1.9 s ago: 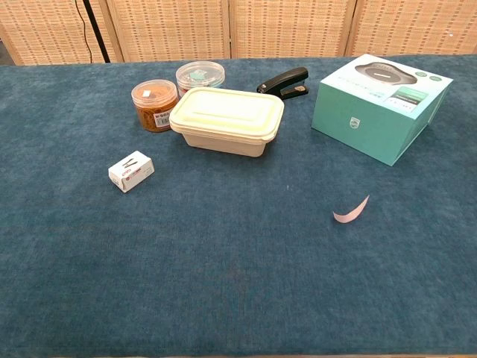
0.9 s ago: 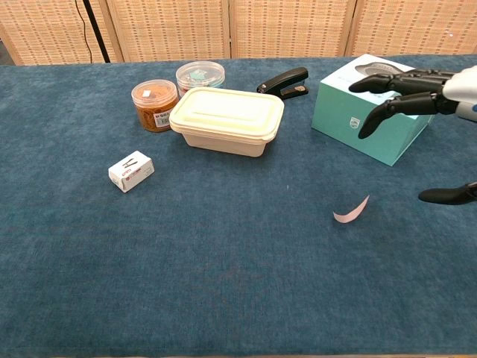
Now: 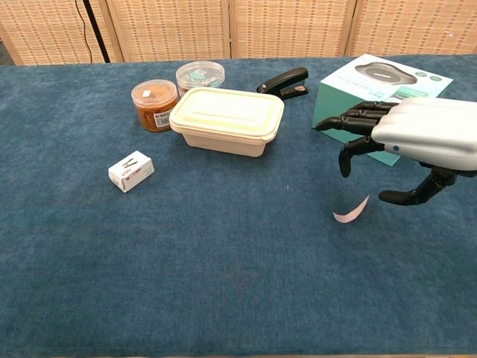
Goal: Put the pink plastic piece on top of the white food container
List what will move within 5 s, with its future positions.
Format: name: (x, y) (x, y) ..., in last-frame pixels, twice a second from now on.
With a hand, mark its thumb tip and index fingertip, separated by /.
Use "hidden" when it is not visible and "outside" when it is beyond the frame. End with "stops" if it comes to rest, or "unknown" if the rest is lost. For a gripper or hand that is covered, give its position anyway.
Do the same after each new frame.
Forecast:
curved pink plastic strip: (353, 214) (353, 214) (353, 214) (354, 215) (355, 215) (354, 216) (347, 198) (316, 136) (278, 101) (263, 88) (242, 84)
right robot hand: (380, 196)/(346, 176) (383, 206)/(356, 190) (380, 210)/(358, 197) (379, 212)/(366, 201) (375, 211)/(370, 206) (370, 209)/(370, 205) (364, 190)/(364, 187) (335, 131)/(334, 126) (296, 98)/(296, 93) (281, 87)/(281, 81) (261, 81)/(260, 76)

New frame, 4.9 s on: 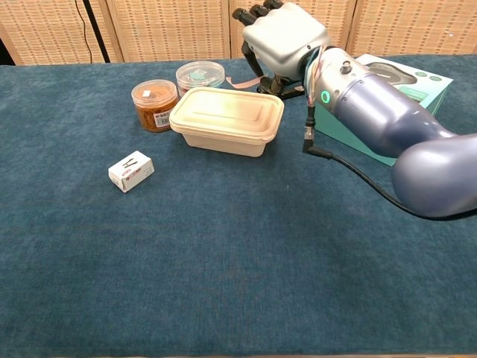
curved pink plastic strip: (244, 84) (237, 84) (230, 93) (226, 100) stops
left robot hand: outside outside outside outside outside outside outside outside (69, 64)/(85, 19) (148, 81)/(150, 43) (219, 107)/(210, 72)
right robot hand: (262, 81)/(262, 76) (255, 81)/(253, 76) (246, 90)/(243, 85) (241, 95)/(236, 89) (243, 90)/(219, 60) (267, 47)/(238, 16) (351, 26)/(331, 0) outside outside outside outside

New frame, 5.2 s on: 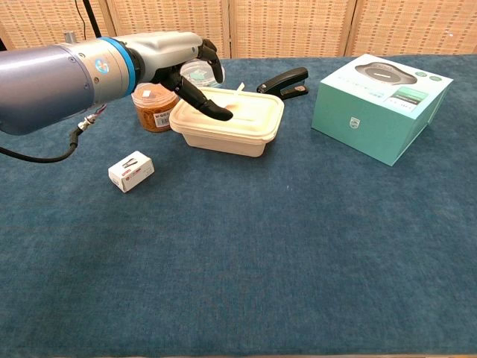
curved pink plastic strip: (227, 101) (227, 101) (228, 101) (231, 103) (228, 105) (225, 106) (224, 105) (221, 103) (220, 102) stops
left robot hand: (231, 116)/(221, 81) (232, 128)/(220, 94) (234, 134)/(221, 102) (236, 138)/(224, 105) (231, 138)/(218, 105) (226, 134)/(214, 101) (221, 131)/(212, 98) (211, 135)/(202, 101) (213, 138)/(204, 104) stops

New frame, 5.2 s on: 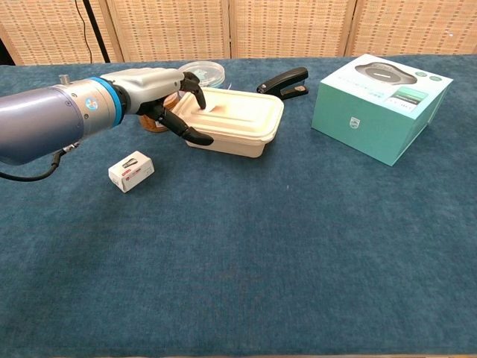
left robot hand: (212, 141)/(203, 108) (213, 142)/(206, 110) (209, 140)/(201, 108) (216, 139)/(208, 107) (220, 140)/(212, 108) (212, 138)/(204, 106) (213, 141)/(206, 109) (212, 144)/(205, 111) (205, 141)/(198, 110) (207, 146)/(201, 112) (203, 136)/(198, 102)

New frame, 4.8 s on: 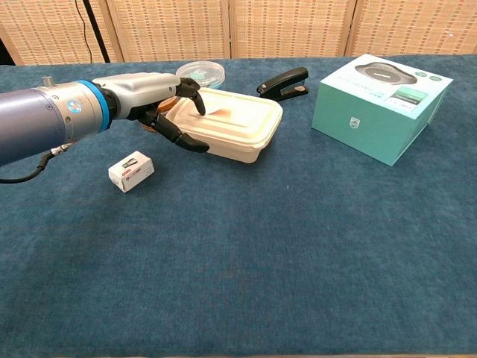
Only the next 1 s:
left robot hand: (208, 148)/(203, 114) (196, 119)/(190, 84) (55, 97)/(71, 7)

